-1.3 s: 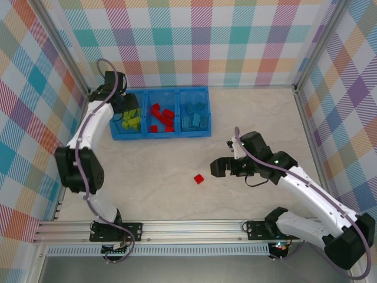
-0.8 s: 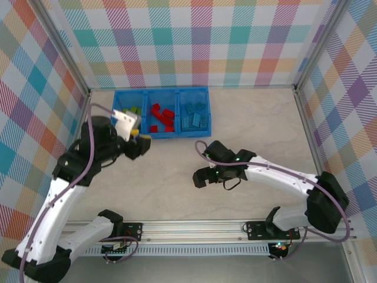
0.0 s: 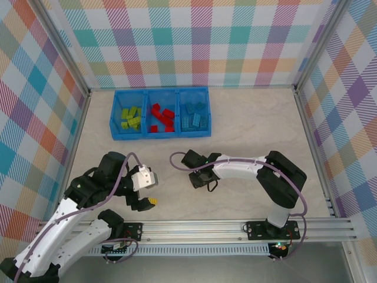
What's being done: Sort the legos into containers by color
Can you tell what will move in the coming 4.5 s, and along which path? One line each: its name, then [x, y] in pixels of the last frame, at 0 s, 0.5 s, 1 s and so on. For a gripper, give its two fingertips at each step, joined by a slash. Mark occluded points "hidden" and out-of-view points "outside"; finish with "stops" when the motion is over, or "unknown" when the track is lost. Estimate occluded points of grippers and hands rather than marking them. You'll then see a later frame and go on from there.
robot's left gripper: [152, 178]/[157, 200] [157, 172]/[163, 196] [139, 149]/[157, 164] [121, 145]/[144, 154] [121, 144]/[144, 154] [133, 146]/[154, 153] [126, 152]/[148, 154] [118, 150]/[141, 151] [115, 148]/[136, 146] [119, 142]/[138, 140]
robot's right gripper: [196, 182]/[203, 178] [192, 173]/[198, 170] [160, 116]/[165, 113] [152, 116]/[158, 113] [154, 118]/[162, 114] [161, 125]/[173, 114] [188, 129]/[203, 113] [236, 147]/[257, 143] [250, 139]/[270, 140] [252, 139]/[272, 140]

